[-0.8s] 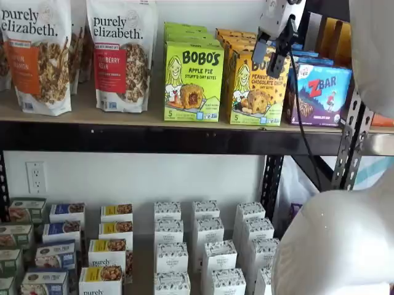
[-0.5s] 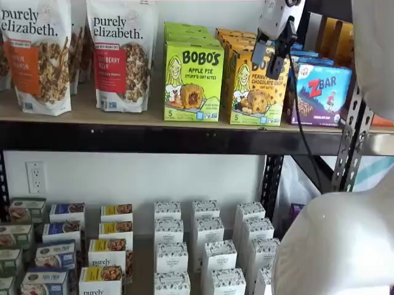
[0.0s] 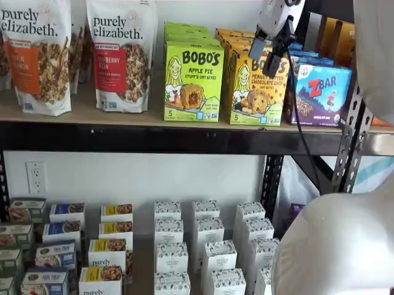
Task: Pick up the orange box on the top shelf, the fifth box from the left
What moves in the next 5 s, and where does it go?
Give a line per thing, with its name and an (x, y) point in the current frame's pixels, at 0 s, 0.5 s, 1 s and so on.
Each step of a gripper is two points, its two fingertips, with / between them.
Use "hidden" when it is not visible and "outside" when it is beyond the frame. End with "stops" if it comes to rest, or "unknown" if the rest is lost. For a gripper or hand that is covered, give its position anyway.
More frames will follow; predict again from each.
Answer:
robot gripper: (254, 58)/(268, 75) (256, 53)/(269, 71) (257, 45)/(268, 65) (255, 38)/(265, 59) (252, 40)/(262, 60) (251, 46)/(261, 66) (251, 52)/(261, 71) (251, 56)/(262, 75) (251, 59)/(263, 78) (254, 63)/(266, 81) (254, 65)/(265, 83)

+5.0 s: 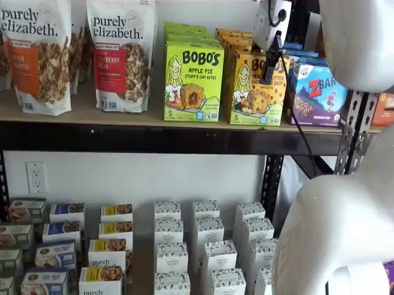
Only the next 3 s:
orange Bobo's oat bites box: (257, 88) (257, 88) (258, 88) (258, 88) (258, 86) (263, 83) (274, 80)
robot gripper: (254, 65)/(265, 83) (255, 68)/(263, 83) (255, 70)/(260, 83) (255, 70)/(259, 82) (255, 68)/(259, 79) (259, 62)/(264, 74) (269, 59)/(276, 72)

